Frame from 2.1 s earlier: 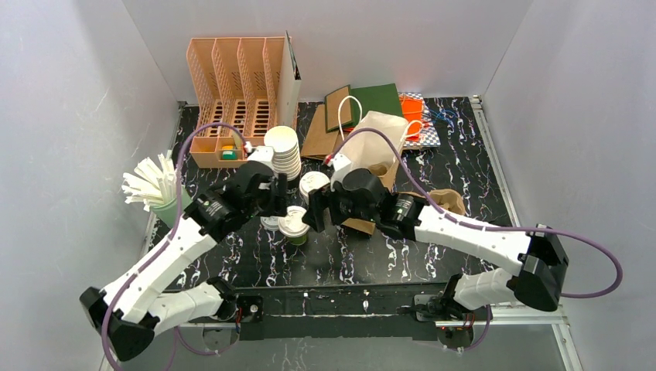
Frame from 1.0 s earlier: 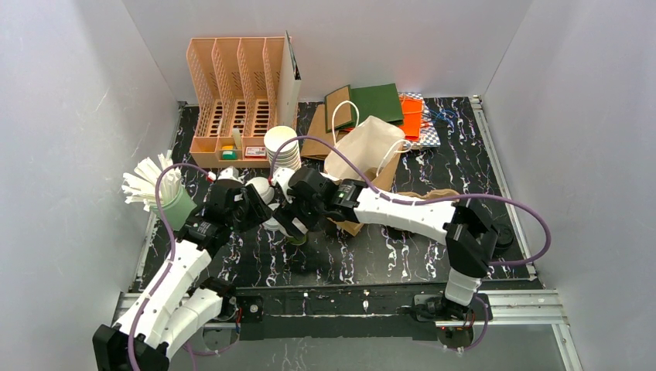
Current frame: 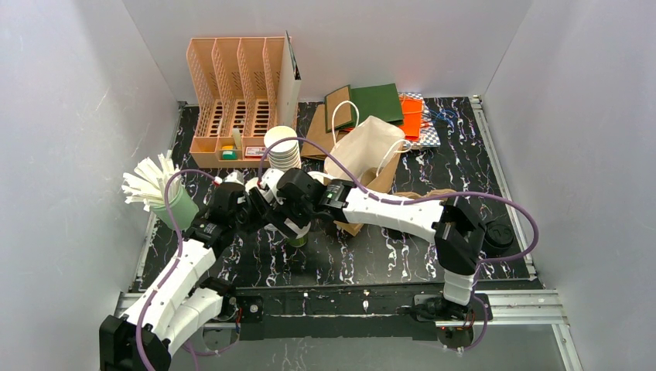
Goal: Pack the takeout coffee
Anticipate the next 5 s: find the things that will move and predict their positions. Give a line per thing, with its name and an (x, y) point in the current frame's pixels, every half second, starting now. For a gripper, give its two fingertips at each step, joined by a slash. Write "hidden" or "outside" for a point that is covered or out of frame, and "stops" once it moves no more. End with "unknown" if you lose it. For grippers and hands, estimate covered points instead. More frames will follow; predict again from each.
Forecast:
green coffee cup with white lid: (296, 226) (296, 226) (296, 226) (295, 218) (324, 176) (375, 130) (388, 121) (380, 130) (374, 138) (380, 136) (386, 137)
brown paper bag with white handles: (363, 174) (363, 174) (363, 174) (363, 174) (362, 177) (360, 180) (360, 181) (363, 187) stops
robot's left gripper: (267, 220)/(278, 214) (268, 219)/(279, 213) (258, 217)/(273, 209) (229, 190)/(251, 182) (255, 168)/(276, 166) (317, 158)/(337, 164) (333, 150)/(342, 153) (340, 156)/(342, 156) (327, 174)/(354, 166) (314, 103)/(341, 102) (342, 114)/(362, 124)
robot's right gripper: (284, 230)/(300, 205) (284, 229)/(299, 207) (285, 228)/(299, 207) (287, 218)/(303, 197) (309, 174)/(331, 148) (382, 124)/(416, 109) (387, 124)/(423, 113) (369, 134)/(403, 122) (365, 141)/(399, 129) (370, 140)/(405, 129) (379, 138)/(414, 129)

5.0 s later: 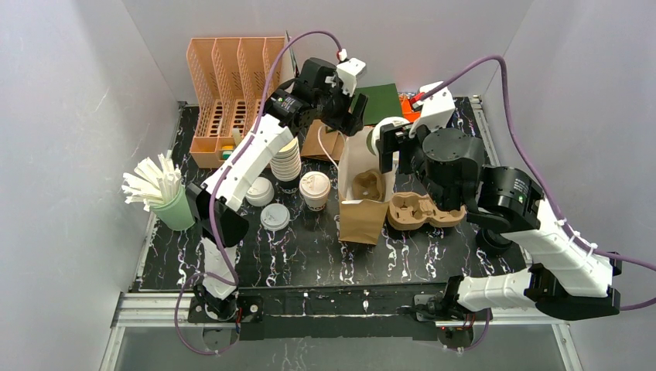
green coffee cup with white lid: (386, 137) (383, 151) (375, 164) (369, 171) (361, 192) (367, 208) (371, 214) (374, 219) (377, 223) (377, 213) (389, 211)
brown paper bag with white handles: (365, 189) (365, 189) (362, 189) (362, 194) (362, 202) (365, 207) (368, 211) (372, 214) (376, 216) stops
robot's left gripper: (343, 115)/(362, 127) (346, 123)/(359, 134) (354, 128)/(357, 130) (340, 135)/(342, 135) (330, 150)/(332, 150) (331, 154)/(332, 154) (336, 155)/(337, 155) (337, 158)/(338, 158) (330, 156)/(343, 157) (330, 121)/(353, 134) (353, 137)/(371, 146)
robot's right gripper: (379, 139)/(414, 130) (377, 150)/(410, 141) (359, 160)/(391, 150) (352, 160)/(382, 150) (346, 179)/(373, 166) (355, 207)/(377, 193) (358, 214)/(380, 202) (359, 222)/(380, 210) (359, 221)/(380, 210) (358, 198)/(379, 184) (381, 202)/(405, 189)

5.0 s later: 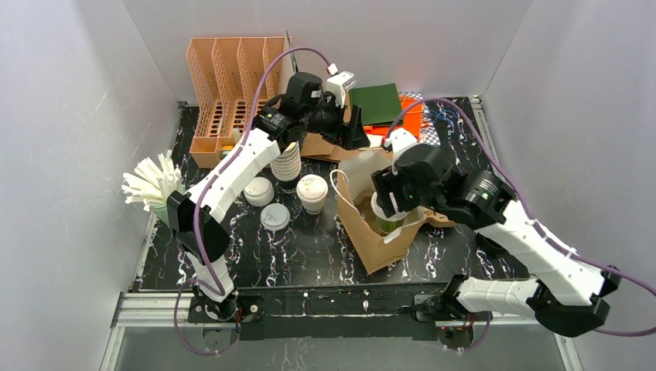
green coffee cup with white lid: (388, 211) (392, 217) (387, 212) (376, 212) (373, 202) (371, 196) (368, 199) (367, 204) (377, 209) (381, 208) (369, 192)
brown paper bag with white handles: (378, 214) (377, 214) (375, 211) (368, 201) (375, 207) (378, 211) (376, 217) (376, 218) (375, 209) (374, 202) (376, 201)
robot's left gripper: (352, 135)/(370, 144) (362, 160)/(365, 162) (367, 161)/(368, 162) (357, 154)/(358, 155) (364, 163)/(366, 164) (367, 167)/(368, 168) (363, 175)/(364, 176) (358, 177)/(359, 178) (360, 161)/(361, 162) (362, 158)/(363, 159) (365, 158)/(366, 159)
robot's right gripper: (379, 200)/(402, 187) (384, 211)/(406, 198) (379, 207)/(401, 193) (370, 210)/(390, 194) (364, 202)/(383, 185) (365, 195)/(385, 177) (362, 202)/(380, 184) (361, 209)/(378, 191) (369, 204)/(388, 186) (380, 210)/(401, 195) (366, 193)/(386, 177)

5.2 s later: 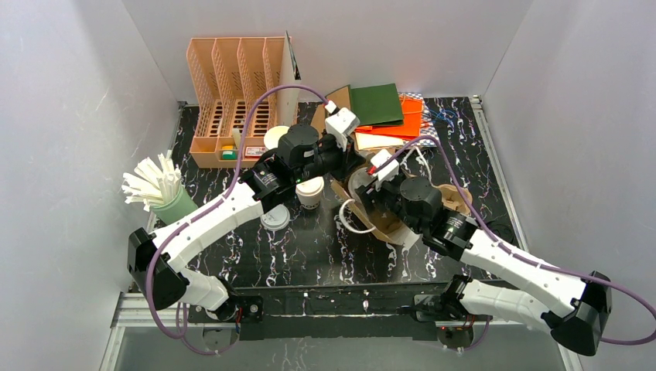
green coffee cup with white lid: (363, 184) (365, 188) (366, 191) (369, 194) (371, 201) hidden hidden hidden hidden (366, 222) hidden
brown paper bag with white handles: (376, 200) (374, 197) (371, 204) (370, 200) (367, 190) (366, 186) (365, 184) (367, 185) (369, 191) (371, 205) (372, 211)
robot's left gripper: (365, 159)/(366, 160) (362, 164)/(363, 165) (349, 168)/(351, 169) (351, 155)/(352, 156) (358, 154)/(359, 155) stops
robot's right gripper: (357, 187)/(377, 171) (359, 191)/(378, 174) (360, 192)/(378, 175) (365, 209)/(383, 191) (364, 204)/(381, 186) (365, 196)/(381, 178) (362, 198)/(378, 180) (365, 197)/(381, 180) (364, 195)/(381, 181) (365, 206)/(366, 206) (367, 211)/(369, 210)

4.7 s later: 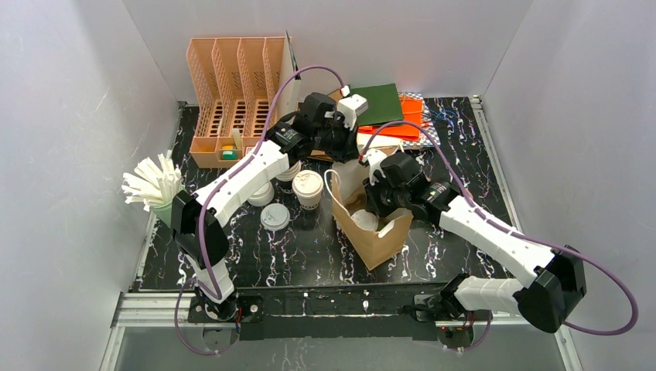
green coffee cup with white lid: (366, 222) hidden hidden (375, 208) (371, 201) (367, 193) (364, 189) (366, 192) hidden hidden hidden
brown paper bag with white handles: (371, 211) (374, 210) (374, 207) (373, 201) (370, 195) (367, 188) stops
robot's left gripper: (358, 155)/(359, 155) (357, 154)/(359, 155) (357, 153)/(358, 154) (356, 147)/(358, 147) (358, 141)/(359, 142) (358, 142)/(360, 143) (357, 143)/(359, 144) (354, 141)/(355, 141) stops
robot's right gripper: (366, 208)/(366, 208) (366, 213)/(373, 208) (357, 200)/(381, 182) (368, 200)/(385, 189) (370, 196)/(387, 186) (370, 189)/(375, 186) (370, 189)/(374, 187) (380, 199)/(385, 196) (354, 200)/(375, 179) (354, 204)/(373, 184) (365, 200)/(377, 188)

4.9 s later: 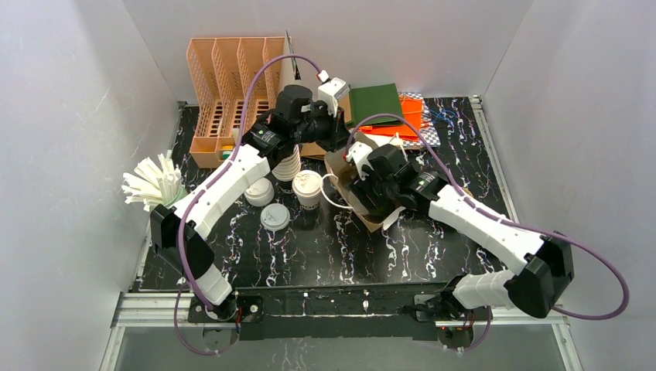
green coffee cup with white lid: hidden hidden (373, 194) (373, 192) hidden hidden (375, 191) (374, 191) (370, 187) (368, 183) (369, 181)
brown paper bag with white handles: (367, 185) (366, 184) (364, 182) (361, 183) (360, 183) (361, 183) (364, 183) (365, 177) (366, 170) (368, 166) (369, 163)
robot's left gripper: (353, 139)/(354, 139) (349, 138)/(350, 139) (350, 140)/(351, 141) (346, 147)/(347, 148) (341, 143)/(342, 144) (341, 140)/(342, 141) (345, 137)/(346, 138) (351, 133)/(352, 134) (357, 125)/(358, 126) (361, 123)/(362, 124) (359, 121)/(360, 121)
robot's right gripper: (362, 201)/(376, 186) (378, 202)/(384, 196) (388, 199)/(389, 198) (388, 189)/(388, 189) (383, 186)/(383, 186) (386, 187)/(386, 187) (386, 191)/(392, 187) (381, 191)/(388, 187) (386, 196)/(388, 195) (367, 183)/(380, 173) (358, 185)/(380, 165)

